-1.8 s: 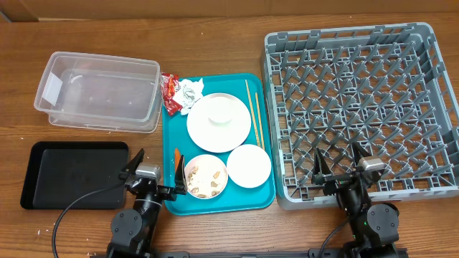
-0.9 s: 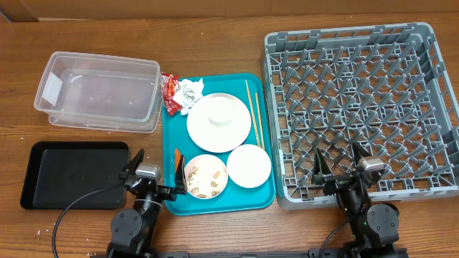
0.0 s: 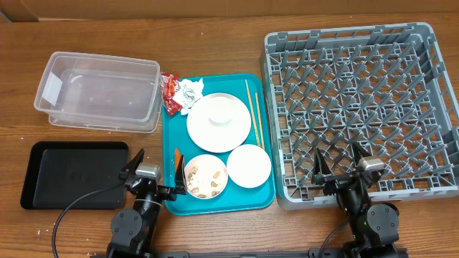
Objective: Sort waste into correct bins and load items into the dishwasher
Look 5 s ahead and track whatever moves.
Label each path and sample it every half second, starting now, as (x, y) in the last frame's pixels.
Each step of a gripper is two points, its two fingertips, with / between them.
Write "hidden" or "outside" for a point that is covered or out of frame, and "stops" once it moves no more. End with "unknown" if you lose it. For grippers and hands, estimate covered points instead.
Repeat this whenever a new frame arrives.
white cup: (220, 112) (220, 112) (220, 112) (220, 112) (220, 112) (220, 112) (220, 112) (220, 112) (221, 109) (227, 96) (238, 82)
robot's left gripper: (144, 150)/(182, 156) (144, 150)/(182, 156) (144, 150)/(182, 156) (144, 150)/(182, 156) (141, 143)/(181, 150) (122, 124)/(168, 132) (163, 86)/(203, 96) (186, 91)/(214, 94) (205, 99)/(227, 103) (213, 109)/(213, 109) (229, 79)/(229, 79)
robot's right gripper: (317, 149)/(352, 143) (317, 149)/(353, 143) (317, 149)/(352, 143) (317, 149)/(352, 143) (319, 148)/(355, 143) (315, 148)/(351, 138) (319, 142)/(355, 140) (310, 136)/(342, 134) (301, 132)/(332, 137) (298, 132)/(329, 137) (291, 115)/(319, 115)

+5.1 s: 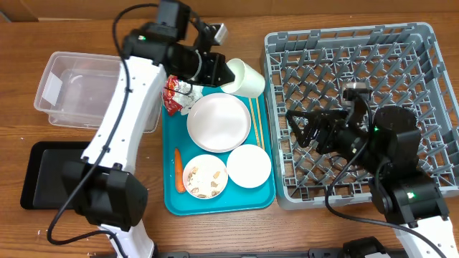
white cup: (244, 79) (257, 78) (262, 78) (263, 81) (262, 89) (253, 114) (254, 173) (242, 173) (246, 168) stops
robot's left gripper: (234, 77)/(234, 77) (252, 78)/(252, 78) (258, 80)/(258, 80) (262, 87)/(262, 87) (261, 90)/(261, 90) (255, 90)/(262, 88) (223, 79)/(233, 74) (225, 114)/(244, 120) (223, 147)/(238, 152) (228, 159)/(239, 163) (236, 162)/(236, 162)
robot's right gripper: (286, 113)/(311, 110) (267, 108)/(280, 97) (269, 103)/(281, 88) (266, 102)/(277, 89) (267, 100)/(277, 82) (267, 106)/(272, 92) (281, 105)/(290, 104) (305, 123)/(327, 137) (309, 126)/(337, 144) stops

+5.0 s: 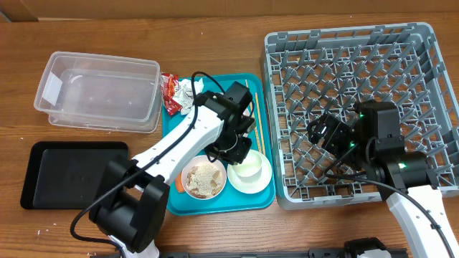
white cup: (247, 166) (231, 101) (243, 95) (248, 91) (253, 89) (314, 115) (409, 160) (406, 160) stops
robot's left gripper: (236, 162)/(236, 162) (216, 100)/(216, 100) (236, 93)/(236, 92) (237, 91)/(237, 91) (237, 91)/(237, 88) (224, 86)/(225, 80) (223, 85)/(225, 80) (222, 85)/(225, 80) (217, 99)/(240, 102) (203, 113)/(233, 119) (214, 135)/(234, 141)
robot's right gripper: (309, 127)/(338, 145) (291, 115)/(308, 118) (245, 120)/(257, 110) (248, 111)/(256, 96) (250, 106)/(255, 95) (315, 112)/(330, 118) (411, 155)/(425, 177) (396, 149)/(416, 176) (396, 115)/(419, 141) (373, 112)/(399, 133) (363, 121)/(390, 139)

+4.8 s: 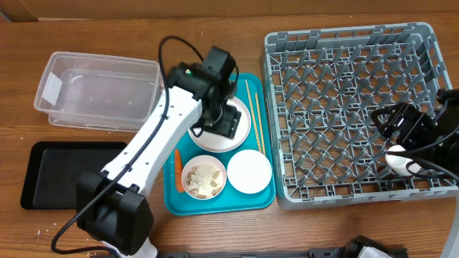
empty white bowl: (250, 171) (250, 171) (250, 171) (250, 171) (248, 172) (245, 134) (249, 120) (260, 113) (315, 88) (355, 73) (366, 71)
robot's left gripper: (208, 126)/(233, 133) (224, 139)/(241, 145) (229, 156)/(240, 161) (228, 160)/(234, 164) (231, 163)/(231, 163) (229, 125)/(229, 125) (229, 105)/(229, 105) (229, 108)/(232, 109) (195, 83)/(235, 95) (187, 82)/(229, 93) (187, 82)/(228, 93)
robot's right gripper: (372, 116)/(398, 136) (339, 121)/(368, 132) (335, 119)/(363, 131) (335, 119)/(363, 131) (335, 119)/(363, 131) (333, 118)/(361, 130) (278, 118)/(302, 123) (274, 120)/(274, 120) (349, 102)/(349, 102) (398, 74)/(399, 74) (388, 72)/(388, 72)

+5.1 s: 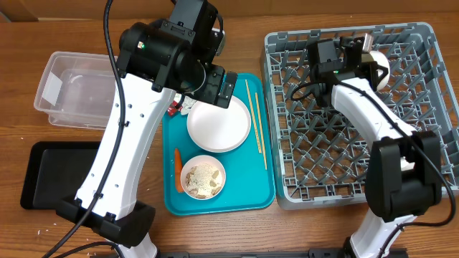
empty white bowl: (369, 70) (347, 80) (343, 86) hidden (342, 87) (342, 87) (342, 87) (342, 87) hidden (342, 87) (342, 87)
pale pink plate: (219, 123) (219, 123) (219, 123) (219, 123) (219, 123) (219, 123) (221, 101) (282, 67) (388, 39) (408, 56) (393, 82)
robot's left gripper: (187, 84)/(228, 94) (186, 84)/(228, 95) (185, 85)/(227, 96) (150, 82)/(192, 82) (147, 85)/(189, 83) stops
robot's right gripper: (387, 74)/(387, 74) (347, 90)/(362, 85) (328, 93)/(364, 86) (250, 91)/(281, 91) (232, 123)/(252, 131) (233, 135)/(244, 142) (245, 134)/(246, 134) (311, 84)/(311, 84) (433, 73)/(433, 73) (423, 78)/(423, 78) (404, 89)/(413, 91)

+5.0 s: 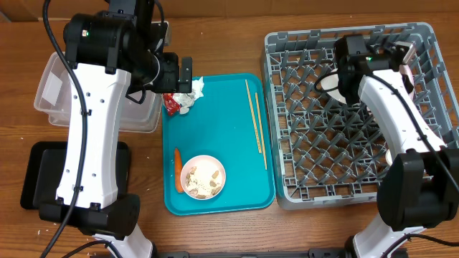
robot's right gripper: (404, 89)/(413, 91) (339, 85)/(363, 83) (255, 118)/(277, 114) (237, 117)/(251, 117) (244, 117)/(257, 118) (242, 122)/(254, 124) (234, 135)/(245, 136) (254, 120)/(268, 122) (243, 124)/(256, 123) (246, 126)/(259, 124) (252, 134)/(252, 134)

